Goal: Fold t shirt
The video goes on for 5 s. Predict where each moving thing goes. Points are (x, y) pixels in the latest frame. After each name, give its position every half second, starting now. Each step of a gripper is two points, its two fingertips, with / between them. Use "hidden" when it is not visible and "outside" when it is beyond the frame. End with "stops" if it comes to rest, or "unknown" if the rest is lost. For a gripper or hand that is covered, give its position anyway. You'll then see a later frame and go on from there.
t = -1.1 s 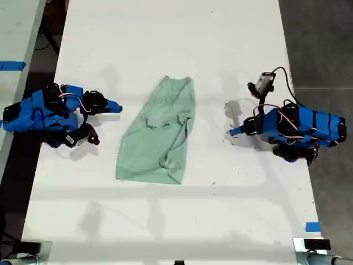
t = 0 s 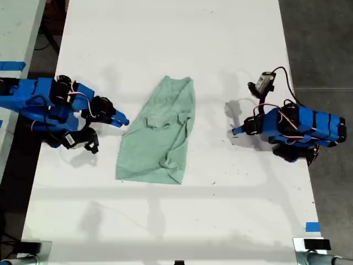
light green cloth: (161, 136) (160, 136) (159, 136) (158, 136) (162, 136) (165, 136) (168, 136) (171, 134) (172, 134) (173, 133) (169, 134)
robot's left gripper: (122, 125)/(125, 125) (113, 144)/(121, 143) (114, 150)/(124, 152) (120, 150)/(121, 150) (127, 149)/(128, 149) (152, 149)/(152, 149) (161, 149)/(163, 149) (165, 144)/(165, 144) (171, 147)/(176, 149) (176, 142)/(182, 147) (163, 140)/(174, 143)

